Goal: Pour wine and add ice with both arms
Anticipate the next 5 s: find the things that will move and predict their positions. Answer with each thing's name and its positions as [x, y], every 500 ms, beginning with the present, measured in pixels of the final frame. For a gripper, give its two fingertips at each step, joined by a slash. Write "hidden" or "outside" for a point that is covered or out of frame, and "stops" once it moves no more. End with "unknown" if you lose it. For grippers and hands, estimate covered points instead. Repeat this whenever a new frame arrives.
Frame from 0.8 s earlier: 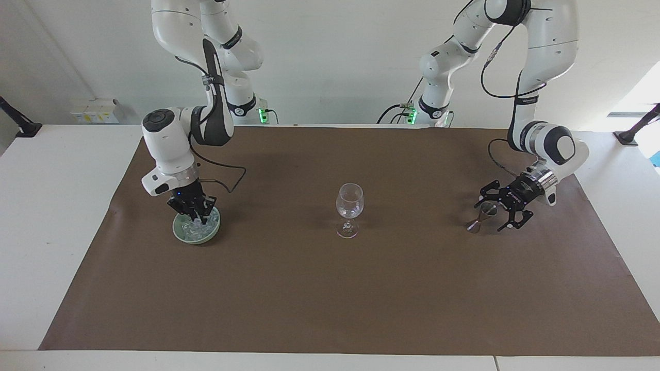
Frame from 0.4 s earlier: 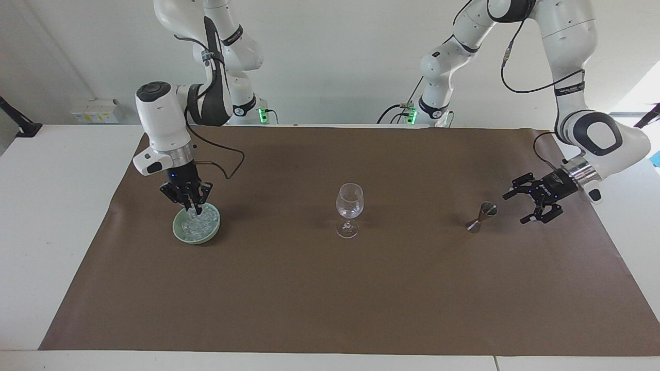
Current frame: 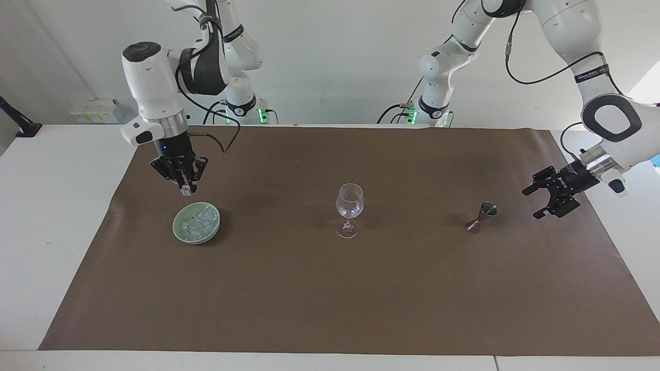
clear ice cube: [187, 191] [176, 157] [218, 157] [260, 159] [299, 163] [339, 176] [352, 182] [351, 183] [350, 183] [349, 185] [351, 189]
robot's left gripper: [540, 213]/[533, 193] [541, 197]/[553, 183] [538, 176]/[560, 168] [517, 162]/[549, 160] [499, 159]/[532, 160] [506, 144]/[542, 144] [506, 137]/[543, 137] stops
robot's right gripper: [182, 178]/[191, 178] [174, 155]/[184, 155] [197, 157]/[206, 157] [263, 159]/[272, 159] [318, 168]/[327, 167] [349, 182]/[358, 180] [350, 183]/[359, 182] stops

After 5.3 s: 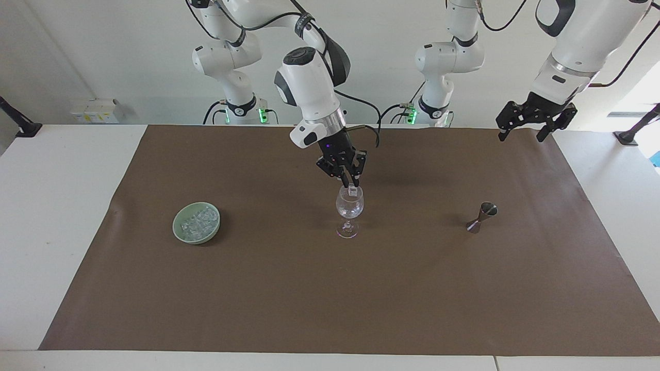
clear ice cube: [353, 191] [350, 209] stops
robot's right gripper: [347, 186]/[357, 185] [345, 186]/[359, 184] [328, 180]/[359, 177] [282, 163]/[314, 164] [245, 156]/[277, 157] [217, 150]/[251, 153] [192, 152]/[228, 155] [183, 153]/[219, 157] [186, 157]/[221, 161] stops

